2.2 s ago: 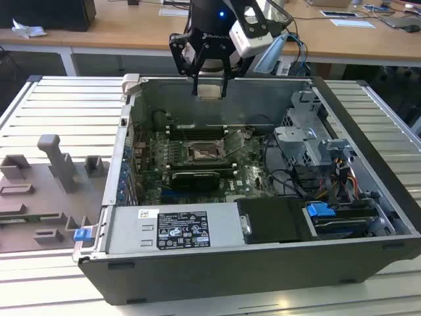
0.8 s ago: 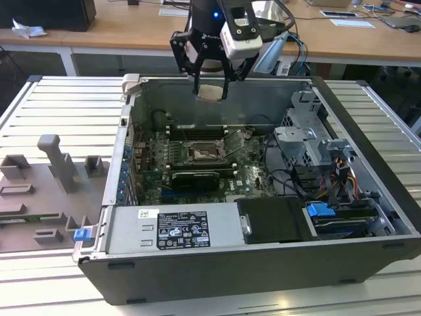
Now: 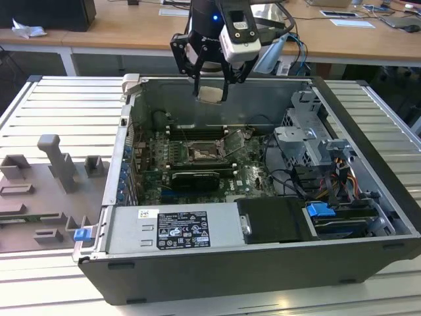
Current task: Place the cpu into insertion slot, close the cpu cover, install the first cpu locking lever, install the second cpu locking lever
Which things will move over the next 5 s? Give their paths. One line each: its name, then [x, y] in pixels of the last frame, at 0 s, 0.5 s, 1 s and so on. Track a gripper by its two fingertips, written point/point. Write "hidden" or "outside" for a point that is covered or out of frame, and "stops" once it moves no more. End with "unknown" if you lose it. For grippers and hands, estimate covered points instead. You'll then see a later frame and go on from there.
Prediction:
square silver CPU: [210, 95] [210, 96] [210, 96] [210, 97] [210, 98] [211, 99] [211, 100] stops
gripper: [222, 99]/[199, 96] [223, 100]/[199, 95] [223, 101]/[200, 95] [223, 102]/[201, 95] [223, 104]/[201, 97] [224, 105]/[203, 97] [224, 107]/[204, 98] [224, 108]/[204, 99] stops

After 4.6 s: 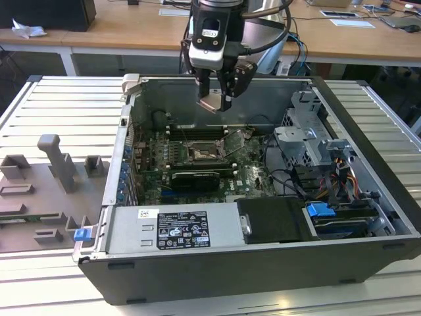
square silver CPU: [212, 103] [212, 104] [212, 105] [212, 105] [212, 107] [212, 108] [212, 109] [212, 111] [212, 113] [212, 115] [212, 119]
gripper: [224, 110]/[206, 100] [224, 112]/[206, 101] [223, 113]/[207, 101] [223, 114]/[208, 102] [222, 116]/[209, 104] [222, 118]/[210, 105] [222, 119]/[210, 106] [221, 121]/[210, 107] [221, 123]/[210, 109] [220, 125]/[211, 111] [219, 128]/[211, 114]

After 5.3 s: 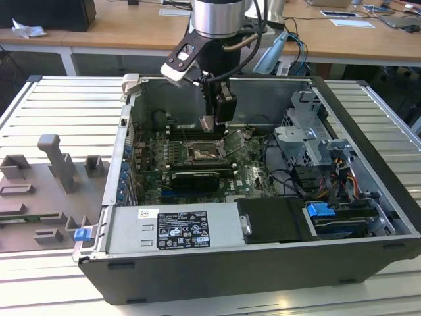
square silver CPU: [212, 122] [212, 127] [211, 131] [211, 135] [210, 137] [210, 140] [209, 141] [208, 142] stops
gripper: [218, 134]/[212, 120] [216, 139]/[212, 124] [215, 142]/[211, 128] [214, 146]/[211, 131] [214, 148]/[211, 133] [212, 151]/[209, 137] [211, 152]/[208, 138] [210, 152]/[208, 138] [210, 151]/[207, 138] [209, 152]/[206, 139] [207, 154]/[205, 140]

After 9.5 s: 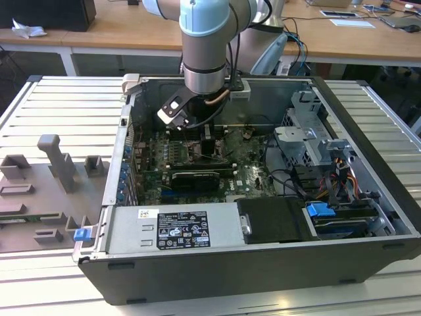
gripper: [207, 160]/[205, 144] [207, 159]/[205, 143] [207, 156]/[205, 141] [207, 152]/[205, 144] [206, 149]/[206, 147] [206, 148]/[206, 148] [206, 147]/[206, 147] [209, 147]/[209, 147] [210, 145]/[210, 145] [212, 140]/[212, 139] [218, 139]/[218, 139]

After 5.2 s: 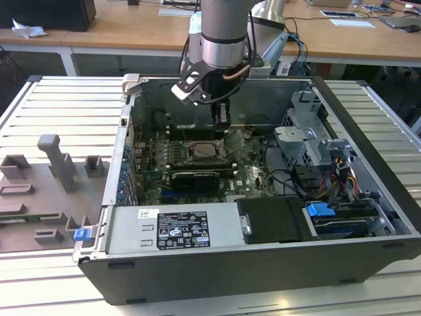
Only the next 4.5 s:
metal CPU socket cover: [233, 142] [233, 142] [233, 142] [233, 142] [233, 142] [233, 142] [233, 142] [233, 142] [226, 144] [209, 149]
gripper: [218, 137]/[218, 137] [221, 133]/[221, 133] [232, 133]/[232, 133] [235, 134]/[235, 134] [239, 134]/[239, 134] [243, 135]/[243, 134] [249, 135]/[249, 135] [251, 135]/[251, 135] [251, 138]/[251, 137] [245, 138]/[245, 137]

